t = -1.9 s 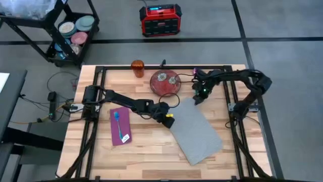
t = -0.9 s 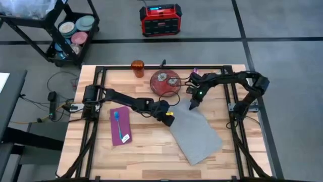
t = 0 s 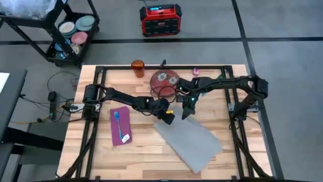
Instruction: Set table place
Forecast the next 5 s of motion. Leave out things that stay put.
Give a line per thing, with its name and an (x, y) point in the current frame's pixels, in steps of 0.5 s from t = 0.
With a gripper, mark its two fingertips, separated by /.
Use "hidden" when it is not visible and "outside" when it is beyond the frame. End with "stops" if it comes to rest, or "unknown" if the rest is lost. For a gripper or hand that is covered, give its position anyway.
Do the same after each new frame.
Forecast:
gray placemat: (187, 138) (187, 139) (186, 141) (186, 141) (186, 141) (186, 141) (186, 141) (185, 141) (177, 137) (172, 132) (172, 132)
left gripper: (171, 124)/(173, 121) (148, 120)/(156, 112) (136, 125)/(145, 116) (137, 135)/(144, 126) (139, 144)/(146, 135) (147, 143)/(154, 135) (158, 140)/(165, 131) (158, 139)/(162, 132) (152, 137)/(156, 132) (152, 123)/(157, 118) (151, 133)/(157, 128)
right gripper: (182, 119)/(183, 119) (173, 123)/(187, 121) (164, 136)/(183, 128) (162, 142)/(179, 130) (165, 138)/(177, 125) (182, 114)/(187, 117) (187, 118)/(194, 121) (189, 112)/(196, 116) (188, 110)/(193, 115) (185, 113)/(187, 113) (186, 107)/(194, 105)

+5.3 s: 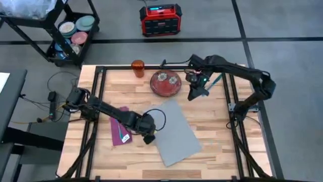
gray placemat: (172, 132) (172, 132) (172, 132) (172, 132) (172, 132) (172, 132) (170, 135) (169, 138) (169, 139) (169, 139) (167, 142)
left gripper: (148, 144)/(154, 140) (152, 142)/(157, 137) (154, 141)/(158, 135) (154, 139)/(159, 134) (155, 137)/(160, 131) (157, 136)/(161, 131) (158, 135)/(162, 129) (159, 133)/(163, 127) (160, 131)/(164, 125) (161, 131)/(165, 125) (161, 135)/(165, 129)
right gripper: (189, 101)/(208, 95) (187, 96)/(201, 95) (186, 97)/(196, 97) (184, 102)/(192, 100) (180, 103)/(186, 102) (176, 103)/(181, 104) (173, 107)/(180, 107) (170, 110)/(178, 110) (169, 110)/(178, 113) (169, 111)/(177, 115) (165, 113)/(176, 117)

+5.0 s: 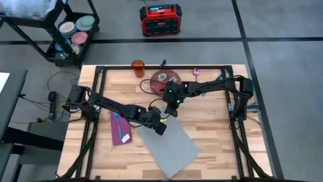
gray placemat: (167, 142) (167, 142) (167, 142) (167, 142) (168, 139) (172, 132) (178, 126) (188, 115) stops
left gripper: (161, 135)/(165, 129) (143, 135)/(151, 127) (144, 134)/(152, 126) (145, 149)/(152, 141) (147, 153)/(152, 146) (150, 142)/(154, 136) (148, 140)/(153, 134) (150, 137)/(154, 131) (156, 130)/(160, 125) (161, 123)/(165, 117) (163, 114)/(167, 108)
right gripper: (165, 113)/(176, 117) (161, 127)/(176, 131) (159, 148)/(176, 151) (168, 141)/(180, 142) (174, 130)/(182, 132) (176, 116)/(182, 120) (179, 106)/(187, 114) (185, 97)/(190, 102) (196, 106)/(201, 111) (204, 113)/(210, 119) (202, 114)/(207, 120)

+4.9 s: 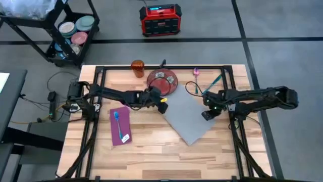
gray placemat: (186, 114) (185, 115) (185, 116) (184, 117) (178, 118) (179, 124) (182, 123) (184, 123) (186, 122) stops
left gripper: (163, 113)/(167, 108) (165, 117)/(168, 112) (167, 120)/(170, 115) (169, 124)/(172, 119) (169, 116)/(173, 111) (172, 118)/(176, 113) (168, 124)/(173, 120) (164, 130)/(169, 127) (161, 134)/(167, 131) stops
right gripper: (202, 114)/(207, 120) (202, 115)/(208, 121) (202, 116)/(208, 122) (202, 117)/(208, 122) (199, 119)/(207, 122) (196, 121)/(202, 123) (197, 121)/(204, 125) (197, 122)/(205, 126) (200, 124)/(207, 129) (204, 130)/(211, 135) (206, 132)/(212, 138)

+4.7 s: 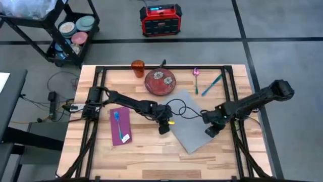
right gripper: (205, 132)/(212, 138) (206, 132)/(212, 139) (207, 133)/(212, 140) (206, 134)/(210, 142) (203, 137)/(205, 144) (200, 139)/(201, 145) (197, 141)/(199, 143) (204, 145)/(203, 149) (203, 139)/(202, 146) (204, 141)/(202, 148) (202, 143)/(200, 150)

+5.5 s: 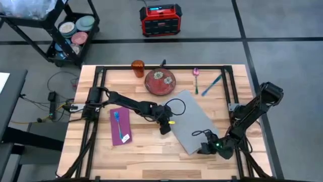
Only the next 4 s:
gray placemat: (189, 122) (189, 121) (189, 121) (186, 120) (184, 120) (181, 119) (169, 127) (168, 138) (171, 144)
left gripper: (163, 134)/(169, 131) (164, 134)/(170, 131) (164, 134)/(170, 131) (157, 127)/(163, 123) (151, 119)/(156, 115) (145, 111)/(150, 107) (149, 117)/(156, 113) (161, 120)/(168, 117) (168, 140)/(175, 138)
right gripper: (200, 145)/(197, 153) (197, 140)/(194, 147) (196, 142)/(195, 147) (196, 139)/(195, 144) (195, 135)/(195, 141) (194, 132)/(195, 138) (182, 135)/(185, 138) (185, 144)/(187, 146) (191, 152)/(194, 154)

